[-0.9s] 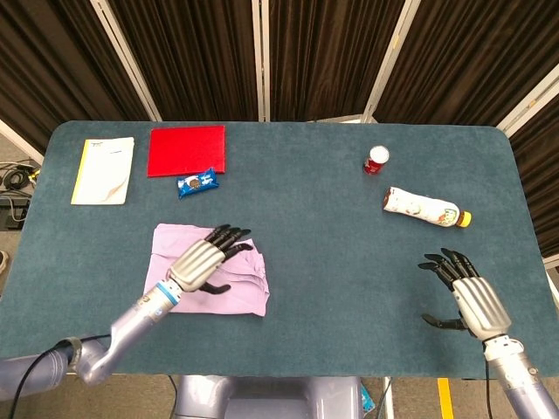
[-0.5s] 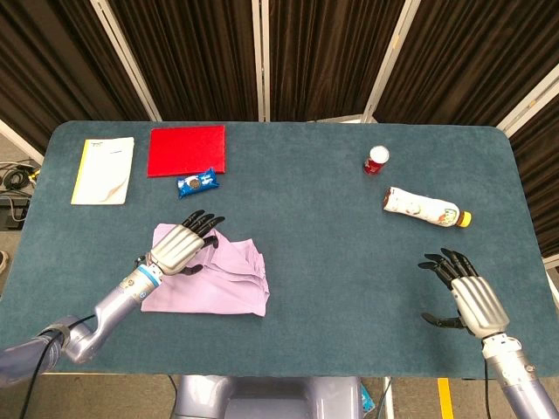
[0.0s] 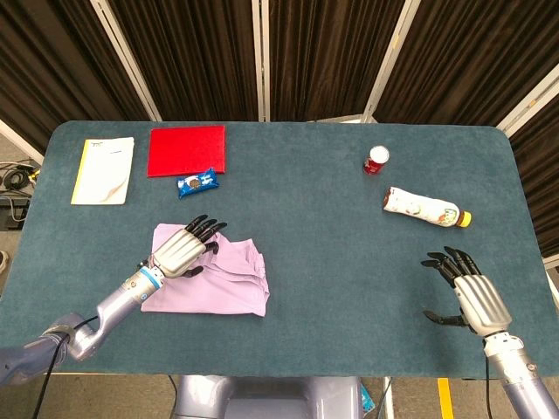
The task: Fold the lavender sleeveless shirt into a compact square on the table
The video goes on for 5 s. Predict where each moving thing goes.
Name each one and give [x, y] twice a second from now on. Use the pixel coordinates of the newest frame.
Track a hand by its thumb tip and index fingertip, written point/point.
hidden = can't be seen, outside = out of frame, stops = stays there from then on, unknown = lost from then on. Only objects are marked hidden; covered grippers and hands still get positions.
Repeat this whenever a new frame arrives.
left robot hand: [203, 268]/[215, 253] [199, 266]/[212, 252] [205, 266]/[218, 255] [207, 264]/[212, 260] [222, 252]/[227, 248] [239, 243]/[243, 240] [241, 238]/[245, 235] [242, 240]/[256, 193] [229, 247]/[245, 200] [243, 253]/[260, 206] [249, 255]/[266, 208]

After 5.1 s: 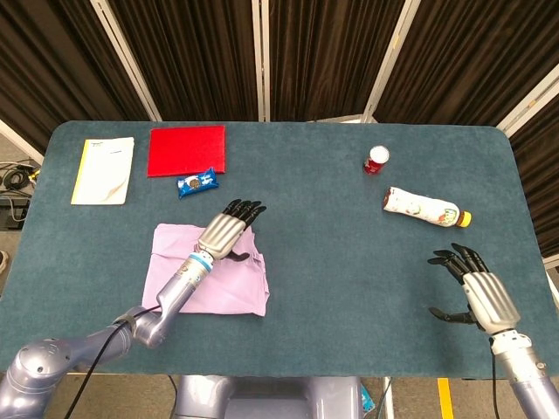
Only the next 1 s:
left robot hand: [249, 255]/[266, 208] [224, 239]/[232, 185] [112, 269]/[99, 208]
right robot hand: [430, 308]/[428, 261] [427, 311]/[425, 263] [439, 303]/[441, 244]

